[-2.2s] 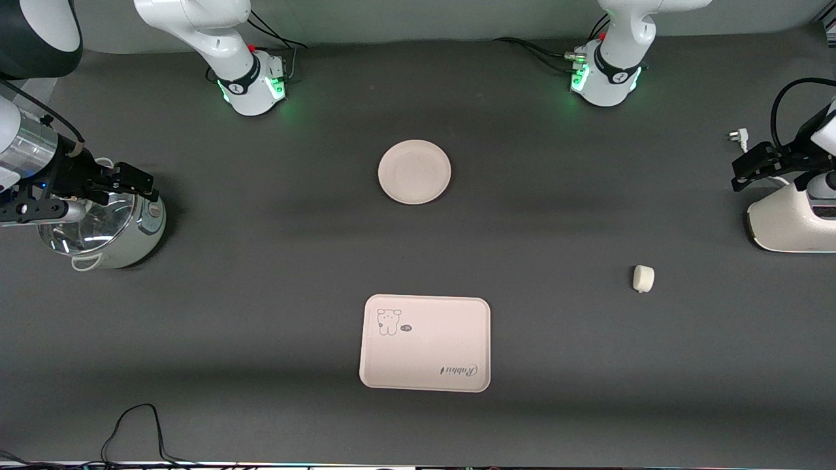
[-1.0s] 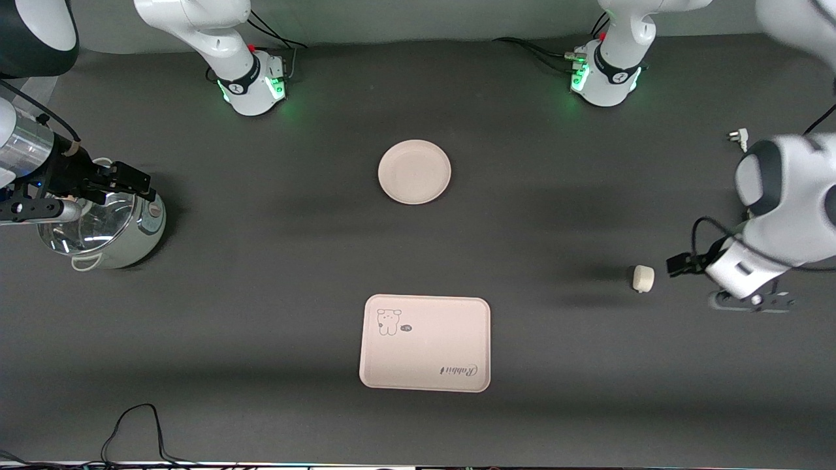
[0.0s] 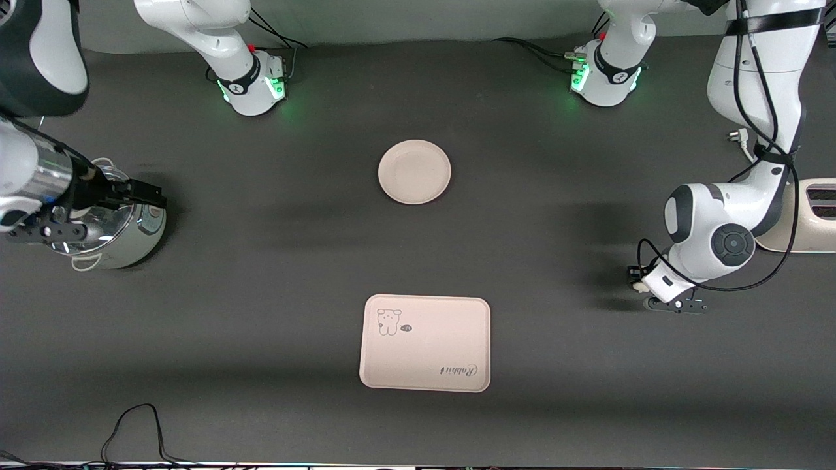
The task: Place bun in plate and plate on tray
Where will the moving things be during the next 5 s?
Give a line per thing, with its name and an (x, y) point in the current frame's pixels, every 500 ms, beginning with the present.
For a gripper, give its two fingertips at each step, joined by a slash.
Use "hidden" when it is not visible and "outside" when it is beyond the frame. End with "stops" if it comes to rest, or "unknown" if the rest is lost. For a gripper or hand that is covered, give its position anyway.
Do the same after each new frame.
small white bun: (643, 278) (641, 277) hidden hidden hidden hidden hidden hidden (415, 171) stops
robot's left gripper: (632, 280)/(653, 282) (634, 273)/(645, 274) (568, 228)/(580, 229) (454, 171)/(467, 170) (422, 171)/(434, 169) (408, 163)/(420, 161) (401, 172)/(431, 167) (410, 187)/(445, 181) (473, 213)/(516, 213) (577, 228)/(628, 233) (691, 214)/(749, 217)
robot's right gripper: (120, 205)/(163, 204) (166, 235)/(206, 231) (182, 236)/(219, 233) (216, 226)/(246, 225) (230, 217)/(259, 216) (209, 222)/(237, 223) (216, 218)/(244, 217) (236, 211)/(263, 211) (290, 178)/(317, 175) (334, 172)/(360, 170) (362, 171)/(388, 171)

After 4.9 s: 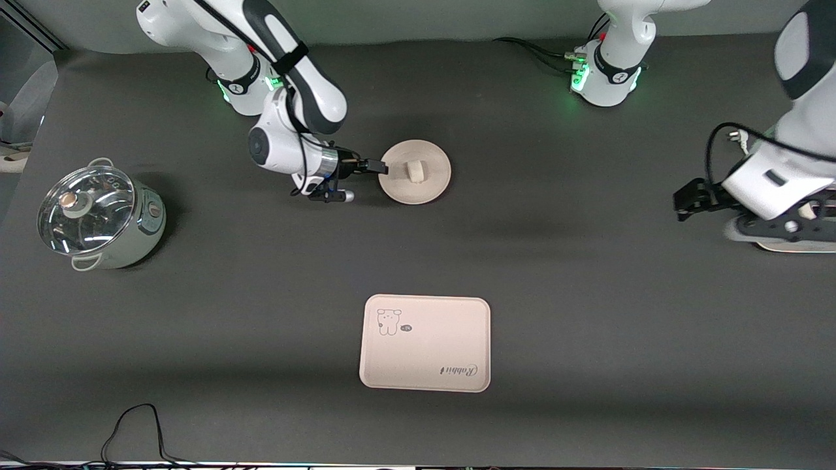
small white bun: (415, 171) (415, 171) (417, 171) (421, 178) (423, 190) (415, 196) (404, 222) (398, 274) (393, 326) (412, 341) (417, 344)
round cream plate: (414, 171) (414, 171) (416, 171) (421, 174) (423, 178) (415, 183) (403, 209) (399, 260) (395, 311) (414, 326) (419, 330)
robot's left gripper: (681, 217)/(739, 220) (708, 186)/(768, 186) (700, 184)/(758, 185) (682, 175)/(736, 178) (692, 176)/(746, 178) (696, 176)/(751, 178) (697, 177)/(753, 178) (700, 179)/(756, 180) (704, 178)/(761, 179) (708, 183)/(765, 183) (712, 179)/(770, 178)
robot's right gripper: (360, 171)/(385, 171) (372, 170)/(396, 170) (378, 171)/(396, 171) (387, 173)/(389, 173) (391, 175)/(392, 175) (382, 180)/(383, 180) (354, 193)/(355, 193) (340, 237)/(342, 237) (353, 301)/(355, 302) (383, 313)/(384, 314) (383, 318)/(385, 319)

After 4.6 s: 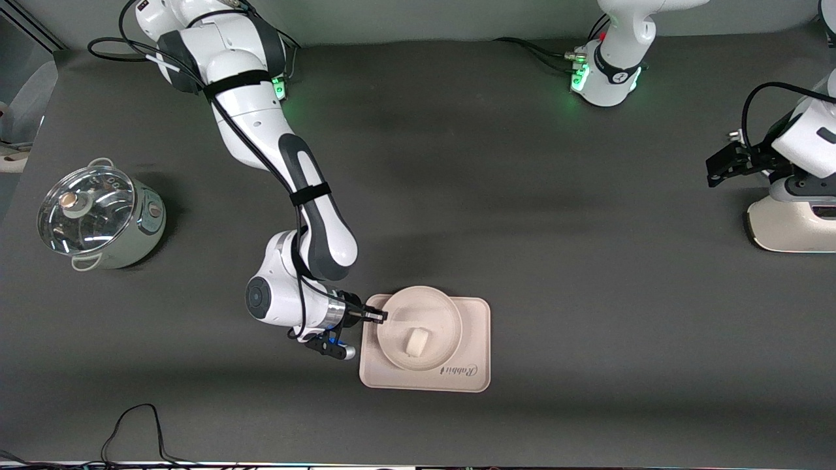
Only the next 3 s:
robot's left gripper: (712, 182)/(769, 182) (711, 178)/(769, 177) (707, 179)/(764, 179) (695, 205)/(749, 205) (686, 203)/(740, 207) stops
robot's right gripper: (383, 315)/(384, 315) (383, 318)/(387, 319) (371, 317)/(396, 324) (311, 302)/(346, 302) (222, 260)/(264, 254) (160, 242)/(204, 238) (113, 219)/(158, 216)

